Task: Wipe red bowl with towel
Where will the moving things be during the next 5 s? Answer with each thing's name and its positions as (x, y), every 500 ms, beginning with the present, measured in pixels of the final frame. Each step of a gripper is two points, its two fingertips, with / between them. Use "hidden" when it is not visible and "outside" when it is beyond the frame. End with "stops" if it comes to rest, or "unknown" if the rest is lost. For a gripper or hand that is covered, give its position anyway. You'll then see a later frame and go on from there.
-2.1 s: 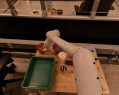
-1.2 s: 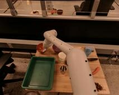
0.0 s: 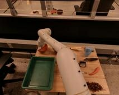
small white towel: (39, 48) (41, 49) (42, 49) (42, 49) (42, 49) (41, 49) (40, 49) (41, 49) (43, 50) (44, 49) (41, 49)
robot's right gripper: (40, 47)/(39, 47) (43, 48)/(42, 48) (42, 49)/(41, 48) (43, 49)/(42, 49) (43, 48)/(42, 48) (41, 48)/(40, 48) (41, 49)/(40, 49) (41, 49)/(40, 49) (44, 49)/(43, 49) (45, 49)/(44, 49) (42, 48)/(41, 48)

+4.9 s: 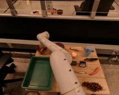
small white towel: (42, 49) (39, 48) (38, 48) (41, 49) (42, 49) (42, 49) (39, 48) (38, 48) (39, 48) (41, 49) (42, 50)
robot's right gripper: (43, 48)/(42, 48) (40, 48)/(40, 48) (40, 49)/(39, 49) (41, 49)/(40, 49) (43, 50)/(43, 49) (43, 49)/(42, 49) (41, 48)/(40, 48) (40, 48)/(39, 48) (40, 49)/(39, 49) (40, 49)/(40, 49) (43, 49)/(43, 49)

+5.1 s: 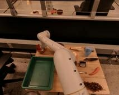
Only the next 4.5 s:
small white towel: (43, 50) (42, 49) (41, 49) (40, 48) (40, 48) (40, 48) (40, 47) (40, 46) (42, 47) (43, 48)
robot's right gripper: (44, 50)/(43, 50) (43, 49)/(43, 49) (42, 49)/(41, 49) (40, 48)/(39, 48) (41, 48)/(40, 48) (41, 47)/(41, 47) (43, 46)/(38, 46) (46, 46)/(35, 45) (46, 45)/(35, 43) (46, 42)/(35, 40)

